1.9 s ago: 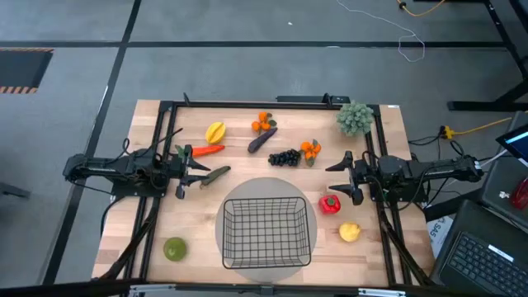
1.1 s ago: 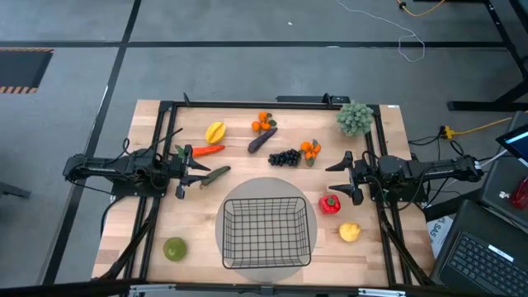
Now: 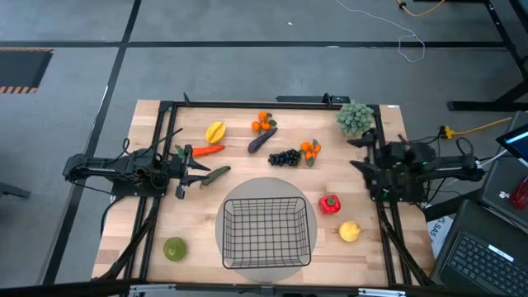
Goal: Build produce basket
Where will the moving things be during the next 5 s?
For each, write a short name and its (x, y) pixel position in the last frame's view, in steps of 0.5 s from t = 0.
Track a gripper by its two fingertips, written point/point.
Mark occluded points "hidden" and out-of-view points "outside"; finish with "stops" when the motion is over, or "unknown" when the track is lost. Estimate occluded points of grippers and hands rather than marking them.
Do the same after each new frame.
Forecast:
orange tangerine cluster: (310, 151) (310, 151) (310, 151) (310, 151) (310, 151) (310, 151) (311, 151) (300, 159) (283, 173) (265, 186) (269, 197)
robot's right gripper: (352, 161)/(349, 141) (322, 143)/(331, 125) (312, 149)/(320, 135) (308, 153)/(317, 140) (306, 152)/(315, 140) (310, 150)/(314, 146) (312, 149)/(312, 149) (306, 145)/(306, 145) (270, 160)/(270, 160) (268, 185)/(268, 185) (275, 203)/(275, 203)

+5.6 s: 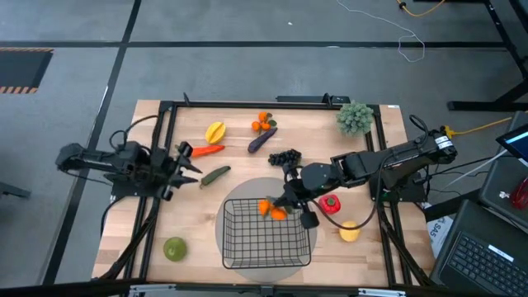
orange tangerine cluster: (273, 209) (272, 209) (275, 218) (277, 222) (274, 222) (270, 224) (270, 225) (268, 225) (263, 226) (252, 229) (249, 228)
robot's left gripper: (202, 173)/(199, 180) (245, 194)/(241, 201) (264, 204)/(261, 212) (273, 213)/(271, 221) (267, 213)/(266, 220) (268, 217)/(267, 224) (269, 216)/(269, 220) (268, 220)/(268, 220) (261, 221)/(261, 221) (252, 222)/(252, 222) (253, 218)/(253, 224)
robot's right gripper: (275, 206)/(275, 206) (273, 205)/(273, 205) (279, 219)/(279, 219) (282, 221)/(282, 221) (273, 222)/(273, 222) (268, 218)/(268, 218) (268, 218)/(268, 218) (268, 222)/(268, 217) (274, 221)/(273, 211) (314, 214)/(315, 204) (330, 206)/(334, 198)

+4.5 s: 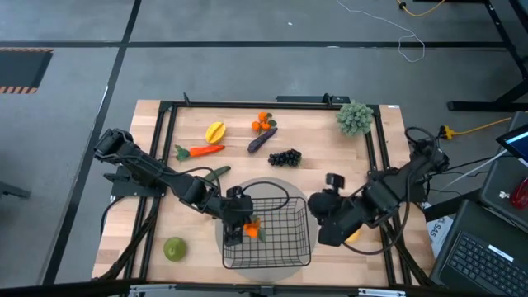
red bell pepper: hidden hidden (329, 204) (329, 204) (329, 201) (330, 195) (330, 188) (313, 202) (285, 229) (276, 229) (275, 229)
robot's left gripper: (252, 222)/(252, 222) (253, 218)/(253, 224) (255, 217)/(256, 223) (255, 217)/(256, 223) (255, 217)/(255, 223) (255, 216)/(256, 223) (255, 216)/(255, 223) (209, 236)/(208, 242) (178, 248)/(177, 255) stops
robot's right gripper: (314, 214)/(315, 204) (330, 206)/(334, 198) (335, 187)/(339, 179) (332, 189)/(337, 183) (326, 199)/(331, 193) (328, 202)/(330, 198) (332, 188)/(332, 188) (305, 197)/(305, 197) (283, 228)/(283, 228) (273, 229)/(273, 228) (272, 228)/(272, 227)

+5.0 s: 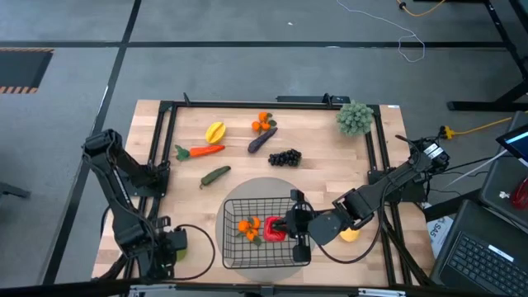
red bell pepper: (275, 229) (275, 229) (274, 229) (274, 229) (275, 229) (262, 244) (252, 247) (247, 247) stops
robot's right gripper: (272, 228)/(272, 227) (272, 227)/(272, 226) (271, 227)/(271, 226) (271, 227)/(271, 227) (272, 228)/(272, 227) (271, 240)/(270, 228) stops

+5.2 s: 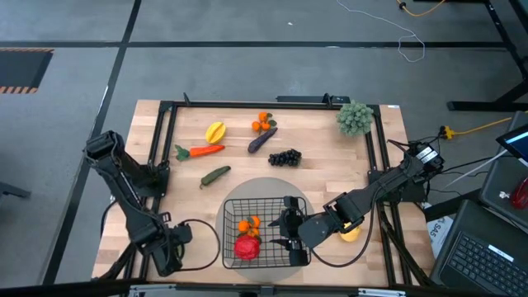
green pear: (172, 248) hidden hidden (252, 217) (283, 224) (287, 229) stops
robot's left gripper: (173, 248)/(173, 248) (173, 248)/(173, 248) (204, 231)/(204, 231) (248, 210)/(247, 212) (256, 201)/(254, 207) (253, 200)/(251, 206) (253, 200)/(250, 206) (253, 200)/(251, 207) (255, 203)/(253, 209) (253, 204)/(251, 210) (251, 205)/(249, 211)
robot's right gripper: (270, 241)/(269, 227) (271, 241)/(270, 227) (274, 247)/(272, 233) (303, 240)/(303, 228) (351, 234)/(355, 223) (362, 236)/(370, 228) (357, 234)/(366, 227) (356, 227)/(366, 223) (358, 225)/(361, 224) (354, 225)/(354, 225) (331, 214)/(331, 214)

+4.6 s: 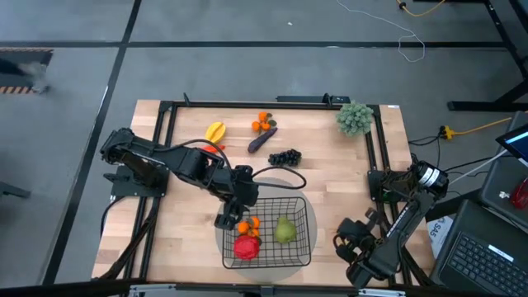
yellow pear: hidden hidden (310, 200) (293, 212) (275, 224) (277, 245) (271, 238) stops
robot's left gripper: (252, 204)/(250, 210) (248, 206)/(247, 212) (215, 197)/(214, 203) (207, 194)/(206, 200) (201, 185)/(200, 192) (205, 173)/(205, 179) (213, 148)/(214, 153) (219, 130)/(221, 134) (208, 142)/(210, 146) (216, 127)/(221, 132) (214, 129)/(220, 134)
robot's right gripper: (351, 224)/(351, 224) (327, 212)/(327, 212) (313, 199)/(313, 199) (283, 214)/(283, 214) (268, 216)/(268, 216) (272, 227)/(270, 221) (305, 176)/(306, 170) (315, 152)/(316, 145) (318, 162)/(318, 156) stops

